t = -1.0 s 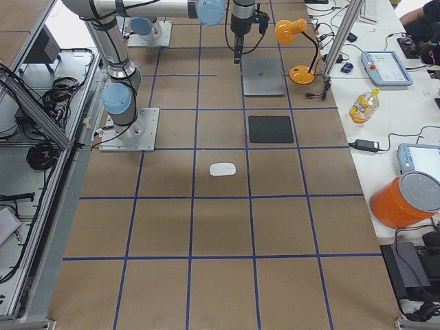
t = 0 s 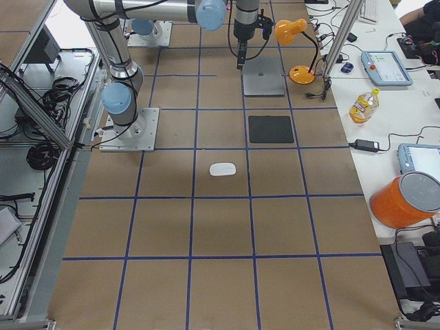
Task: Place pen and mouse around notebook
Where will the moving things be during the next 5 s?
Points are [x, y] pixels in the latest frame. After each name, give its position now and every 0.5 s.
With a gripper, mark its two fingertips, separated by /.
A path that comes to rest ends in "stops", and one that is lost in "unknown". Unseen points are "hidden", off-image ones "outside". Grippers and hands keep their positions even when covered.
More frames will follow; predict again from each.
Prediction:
white computer mouse: [223, 169] [223, 169] [223, 169] [223, 169] [223, 169] [223, 169] [223, 169] [231, 162] [250, 148] [264, 135] [268, 129]
pink pen: hidden [220, 8] [220, 8] [220, 8] [220, 8] [220, 8] [219, 6] [218, 7] [217, 15] [217, 32] [221, 47]
right gripper: [239, 69]/[240, 65] [240, 112]/[241, 107] [237, 139]/[240, 133] [233, 157]/[236, 151] [229, 175]/[232, 169] [227, 179]/[229, 172] [226, 179]/[228, 172] [235, 171]/[236, 164] [255, 155]/[255, 148] [270, 141]/[269, 135] [273, 135]/[272, 129]
left gripper: outside outside outside outside [219, 10]/[219, 6] [219, 10]/[219, 6] [218, 9]/[218, 5] [217, 9]/[216, 5] [217, 17]/[215, 14] [218, 34]/[216, 31] [223, 49]/[219, 47]

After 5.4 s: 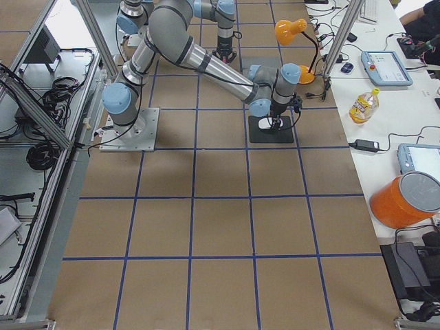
pink pen: [224, 60] [224, 66] [223, 71] [223, 74] stops
right gripper: [276, 129]/[274, 124] [274, 124]/[273, 119] [272, 120]/[271, 115] [266, 109]/[266, 104] [250, 82]/[250, 78] [241, 64]/[241, 60] [241, 60]/[241, 56] [238, 59]/[238, 55] stops

